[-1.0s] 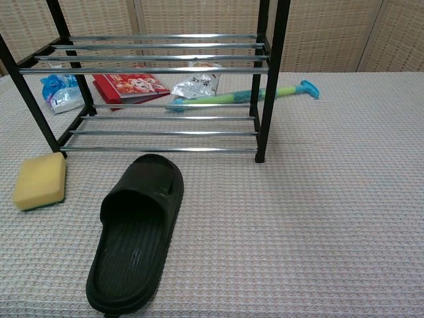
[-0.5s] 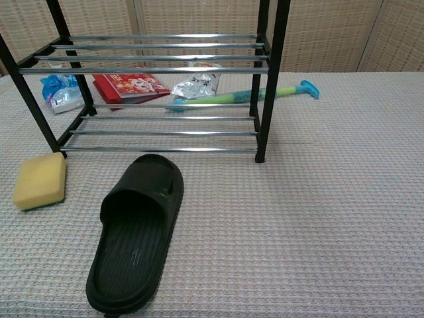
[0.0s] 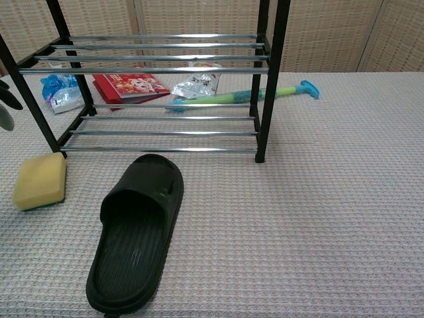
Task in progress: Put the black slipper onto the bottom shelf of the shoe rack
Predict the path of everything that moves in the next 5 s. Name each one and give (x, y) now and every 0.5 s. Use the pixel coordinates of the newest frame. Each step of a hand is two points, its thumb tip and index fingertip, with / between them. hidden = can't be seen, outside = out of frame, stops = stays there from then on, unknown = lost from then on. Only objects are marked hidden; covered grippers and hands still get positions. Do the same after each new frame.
black slipper: (136, 233) (136, 233) (136, 233) (136, 233) (136, 233) (136, 233) (134, 235) (131, 228) (115, 201) (127, 166) (139, 143)
five-fingered robot hand: (0, 156)/(11, 129) (11, 201)/(77, 179) (39, 231)/(126, 215) (64, 251)/(155, 250) (82, 260)/(171, 266) (89, 266)/(169, 272) (93, 269)/(165, 271) (89, 262)/(161, 258) (72, 237)/(148, 227) (94, 201)/(160, 188) (112, 175)/(169, 163)

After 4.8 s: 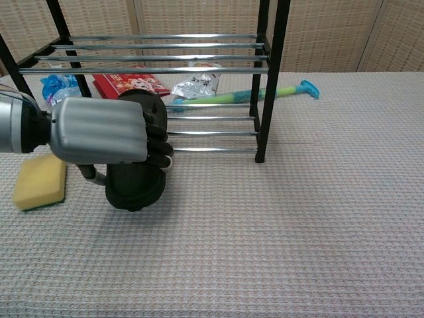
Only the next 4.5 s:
black slipper: (137, 150) (141, 136) (143, 126) (143, 121) (143, 125) (143, 129) (143, 130) (143, 127) (142, 122) (141, 122)
five-fingered robot hand: (108, 182)/(167, 170) (116, 167)/(172, 155) (121, 155)/(175, 143) (121, 149)/(174, 137) (118, 151)/(173, 138) (113, 165)/(171, 149) (107, 176)/(162, 162) (96, 177)/(146, 165) (85, 176)/(135, 161) (63, 189)/(126, 158)

